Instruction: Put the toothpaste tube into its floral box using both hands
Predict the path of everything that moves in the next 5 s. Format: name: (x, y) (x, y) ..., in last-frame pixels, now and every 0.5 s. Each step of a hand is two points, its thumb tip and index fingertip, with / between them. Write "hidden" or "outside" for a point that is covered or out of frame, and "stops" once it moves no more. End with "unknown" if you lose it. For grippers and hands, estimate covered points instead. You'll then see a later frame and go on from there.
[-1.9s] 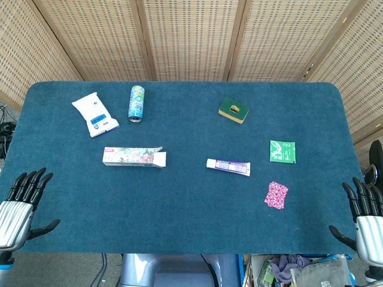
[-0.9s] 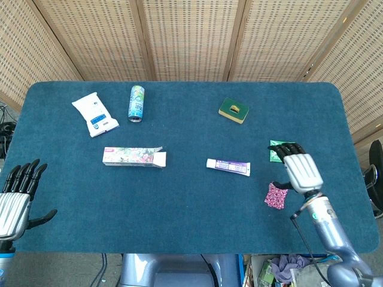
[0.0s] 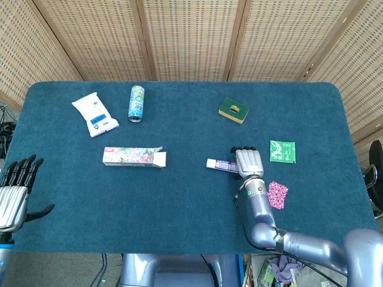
purple and white toothpaste tube: (229, 167) (229, 167) (229, 166) (232, 166) (239, 165) (247, 168) (257, 166) (264, 165) (266, 165) (244, 166) (235, 161)
floral toothpaste box: (134, 157) (134, 157) (134, 157) (134, 157) (134, 157) (134, 157) (134, 157) (136, 156) (147, 155) (167, 151) (180, 152)
left robot hand: (54, 205)/(43, 159) (54, 204)/(44, 158) (55, 203)/(45, 158) (58, 202)/(48, 157) (70, 190)/(65, 146) (99, 171)/(107, 131) (123, 171)/(135, 137) (133, 170)/(144, 145) (145, 165)/(153, 143) (162, 161)/(171, 139) (173, 162)/(185, 141)
right robot hand: (235, 177)/(231, 152) (232, 175)/(229, 153) (235, 172)/(231, 156) (238, 173)/(234, 158) (246, 173)/(241, 157) (253, 175)/(249, 160) (264, 174)/(259, 159) (270, 173)/(266, 157) (272, 172)/(267, 157) (253, 173)/(244, 156) (245, 168)/(235, 150)

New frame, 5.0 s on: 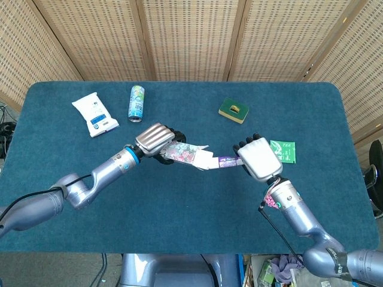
floral toothpaste box: (180, 152) (186, 153) (195, 157) (207, 161) (215, 162) (219, 163) (225, 163) (219, 160) (188, 157) (181, 159) (176, 160)
left robot hand: (173, 162)/(185, 141) (179, 162)/(193, 141) (187, 166)/(202, 145) (199, 170)/(213, 148) (211, 172)/(223, 149) (220, 174)/(228, 148) (225, 174)/(231, 148) (216, 171)/(222, 145) (186, 167)/(195, 145) (180, 169)/(194, 144) (172, 167)/(190, 137)
right robot hand: (245, 168)/(235, 150) (248, 168)/(238, 150) (249, 170)/(240, 151) (248, 170)/(239, 152) (248, 170)/(239, 151) (247, 170)/(240, 147) (259, 167)/(251, 128) (291, 165)/(282, 120) (310, 169)/(305, 125) (312, 172)/(309, 128) (313, 175)/(314, 131)

